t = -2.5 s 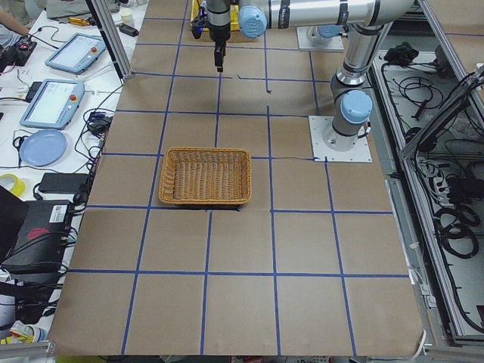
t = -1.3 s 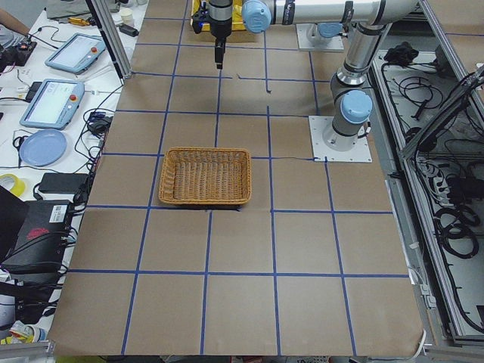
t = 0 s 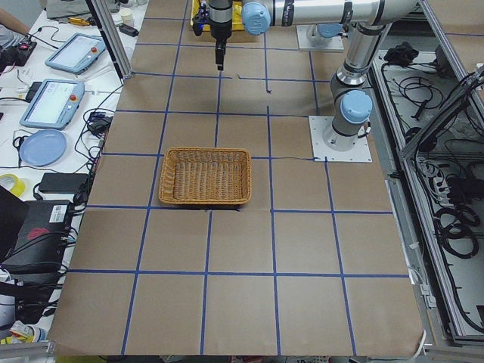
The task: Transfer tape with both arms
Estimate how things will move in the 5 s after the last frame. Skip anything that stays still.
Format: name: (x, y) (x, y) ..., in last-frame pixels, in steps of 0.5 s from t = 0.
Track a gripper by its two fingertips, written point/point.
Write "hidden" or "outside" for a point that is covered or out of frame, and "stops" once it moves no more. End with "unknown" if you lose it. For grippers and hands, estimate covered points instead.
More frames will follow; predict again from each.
robot's right gripper: outside outside outside (221, 8)/outside (223, 14)/(228, 5) (223, 16)/(227, 9) (221, 10)/(223, 8) (221, 3)/(223, 1) (218, 7)/(220, 5) (225, 38)/(226, 35) (233, 65)/(235, 62)

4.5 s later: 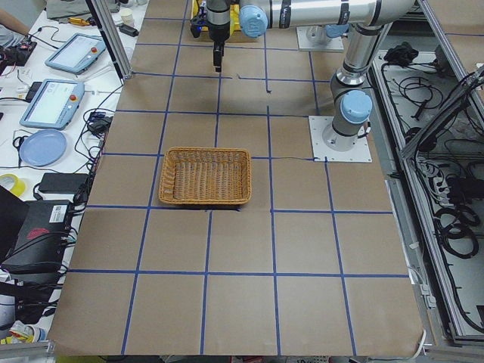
yellow tape roll: hidden (234, 47) (238, 69) (241, 83) (241, 87) (241, 87) (241, 87) (241, 87) (241, 87) (241, 87) (235, 91)
robot's left gripper: (219, 72)/(221, 57) (219, 72)/(221, 57) (218, 73)/(221, 58) (218, 73)/(220, 58) (218, 72)/(221, 57) (228, 69)/(230, 53) (239, 73)/(240, 58) (242, 89)/(243, 74) (241, 100)/(243, 87) (240, 100)/(241, 88) (239, 95)/(239, 91)
robot's right gripper: (223, 35)/(225, 32) (233, 62)/(235, 60) (236, 83)/(238, 80) (237, 87)/(242, 82) (222, 64)/(231, 55) (216, 19)/(222, 9) outside outside stops

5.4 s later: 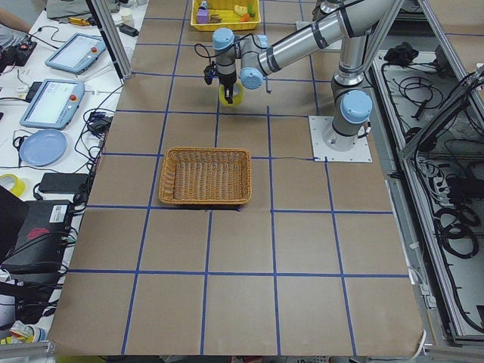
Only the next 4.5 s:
yellow tape roll: (231, 94) (233, 119) (231, 142) (221, 162) (213, 180) stops
robot's left gripper: (232, 102)/(232, 98) (225, 126)/(226, 122) (229, 164)/(231, 159) (216, 183)/(217, 178) (207, 187)/(210, 179) (198, 163)/(203, 152) (206, 118)/(208, 107) (222, 83)/(223, 71) (232, 63)/(233, 48) (235, 56)/(235, 40)

